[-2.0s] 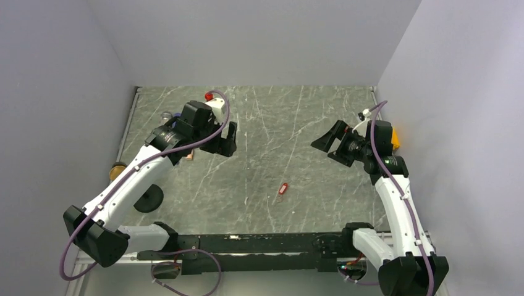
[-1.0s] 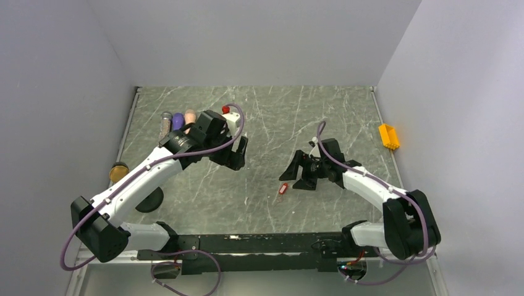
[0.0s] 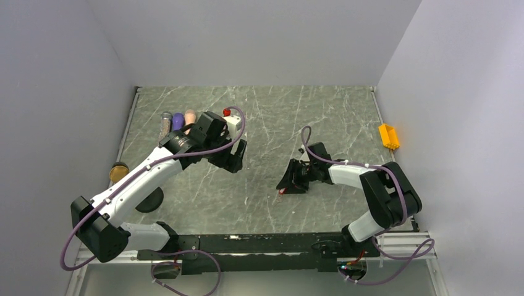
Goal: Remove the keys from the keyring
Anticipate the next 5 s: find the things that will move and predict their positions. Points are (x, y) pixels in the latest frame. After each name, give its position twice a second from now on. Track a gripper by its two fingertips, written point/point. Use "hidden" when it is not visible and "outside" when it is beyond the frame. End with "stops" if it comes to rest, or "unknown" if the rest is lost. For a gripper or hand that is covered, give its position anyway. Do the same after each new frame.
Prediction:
keyring with red tag and keys: (282, 191) (280, 193) (278, 172) (274, 147) (276, 135) (278, 132) (278, 133) (280, 131) (281, 128) stops
robot's left gripper: (222, 158)/(241, 167) (222, 157)/(240, 167) (226, 138)/(246, 148) (233, 120)/(251, 134) (244, 117)/(255, 137) (254, 122)/(261, 144) (258, 126)/(264, 146) (261, 127)/(265, 144) (266, 129)/(270, 141) (272, 130)/(276, 139) (275, 126)/(278, 137)
robot's right gripper: (277, 188)/(284, 191) (281, 192)/(282, 192) (277, 172)/(277, 172) (273, 147)/(273, 147) (275, 136)/(275, 136) (278, 131)/(278, 131) (279, 130)/(279, 130) (279, 129)/(279, 129) (280, 126)/(280, 126) (282, 126)/(282, 126) (283, 129)/(283, 129)

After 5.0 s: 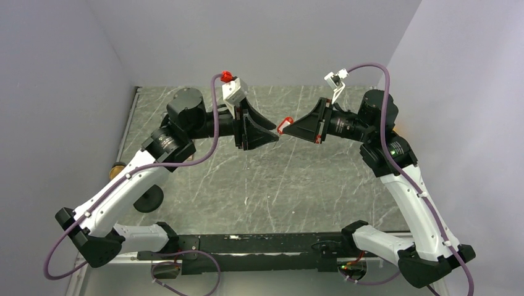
keyring with red tag and keys: (284, 129) (284, 134) (285, 136) (287, 135) (287, 136) (287, 137) (286, 133) (286, 122) (283, 111) stops
robot's left gripper: (275, 126)/(278, 137) (278, 130)/(280, 139) (280, 130)/(282, 140) (284, 137)/(286, 145) (285, 138)/(287, 144) (286, 140)/(287, 141) (287, 139)/(287, 140) (288, 127)/(288, 128) (284, 112)/(284, 112) stops

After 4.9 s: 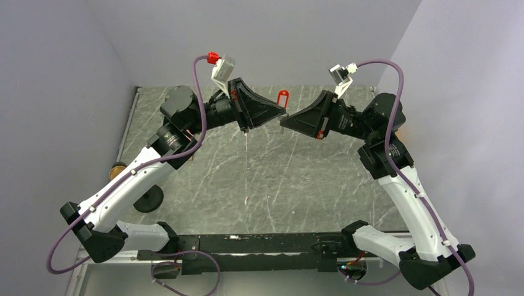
robot's left gripper: (285, 108)/(285, 109) (284, 106)/(286, 110) (284, 107)/(285, 109) (283, 108)/(283, 108) (283, 105)/(283, 105) (283, 103)/(283, 103) (281, 102)/(281, 102) (279, 99)/(279, 99) (279, 98)/(279, 98) (279, 97)/(279, 97) (276, 98)/(282, 103)
robot's right gripper: (281, 121)/(281, 121) (281, 121)/(281, 121) (281, 123)/(281, 123) (281, 123)/(281, 123) (280, 126)/(282, 122) (279, 119)/(281, 113) (278, 109)/(278, 107) (277, 105)/(277, 104) (275, 106)/(275, 104) (274, 104)/(274, 104) (277, 112)/(277, 112)

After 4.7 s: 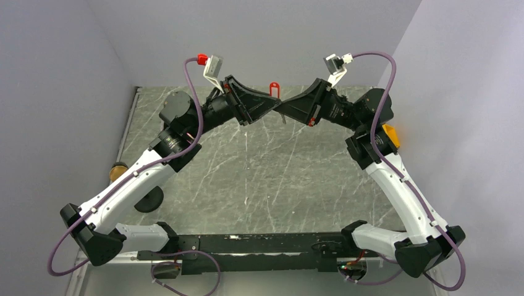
keyring with red tag and keys: (278, 101) (283, 117) (287, 137) (285, 163) (282, 171) (284, 154) (281, 145) (277, 141) stops
robot's left gripper: (278, 97)/(280, 99) (272, 91)/(277, 97) (267, 86)/(273, 96) (257, 116)/(266, 120) (255, 124)/(262, 129) (262, 112)/(263, 116) (269, 122)/(270, 129) (267, 125)/(268, 131) (269, 124)/(269, 127) (272, 127)/(272, 130) (272, 127)/(272, 130)
robot's right gripper: (274, 106)/(274, 106) (281, 117)/(281, 117) (281, 122)/(281, 122) (290, 173)/(290, 173) (278, 162)/(278, 162) (276, 145)/(276, 145) (275, 139)/(275, 138) (274, 134)/(274, 134) stops

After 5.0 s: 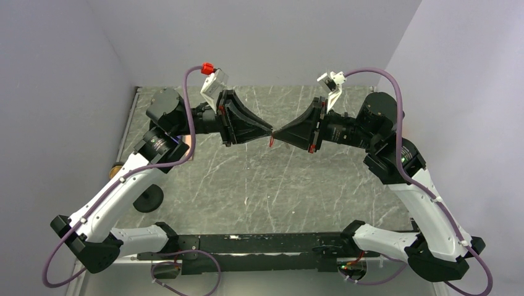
keyring with red tag and keys: (278, 140) (278, 141) (277, 143) (278, 150) (281, 159) (282, 164) (282, 160) (280, 150) (280, 142) stops
robot's left gripper: (272, 127)/(272, 130) (273, 130)/(273, 130) (273, 137)/(273, 137) (276, 142)/(276, 142) (278, 152)/(278, 152) (279, 159)/(279, 159) (275, 139)/(278, 161) (256, 98)/(263, 112) (249, 138)/(263, 146) (245, 152)/(259, 159) (248, 111)/(257, 122)
robot's right gripper: (273, 134)/(273, 133) (273, 133)/(273, 133) (274, 139)/(274, 139) (276, 144)/(276, 144) (278, 155)/(278, 155) (279, 162)/(279, 162) (279, 162)/(279, 162) (284, 134)/(284, 134) (276, 135)/(276, 135) stops

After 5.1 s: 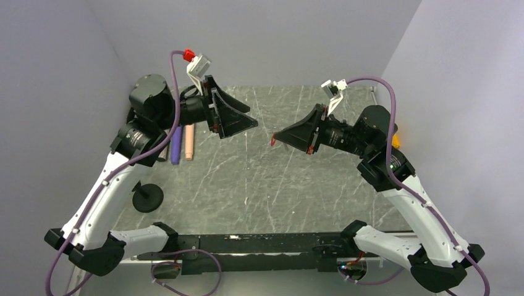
keyring with red tag and keys: (278, 141) (281, 154) (287, 161) (289, 163) (287, 164) (285, 149) (287, 120) (290, 114) (287, 118) (283, 127) (282, 125)
robot's left gripper: (249, 108)/(257, 121) (262, 104)/(270, 112) (270, 108)/(277, 115) (267, 107)/(276, 117) (262, 113)/(272, 124) (263, 107)/(272, 119) (264, 82)/(268, 93) (275, 68)/(280, 78) (278, 95)/(283, 110) (275, 101)/(280, 118) (276, 103)/(280, 116)
robot's right gripper: (275, 134)/(275, 134) (280, 141)/(280, 141) (283, 152)/(283, 152) (286, 156)/(286, 155) (283, 157)/(283, 157) (278, 153)/(278, 153) (283, 105)/(283, 105) (285, 100)/(285, 100) (290, 116)/(290, 116) (279, 121)/(279, 120) (277, 117)/(277, 117)

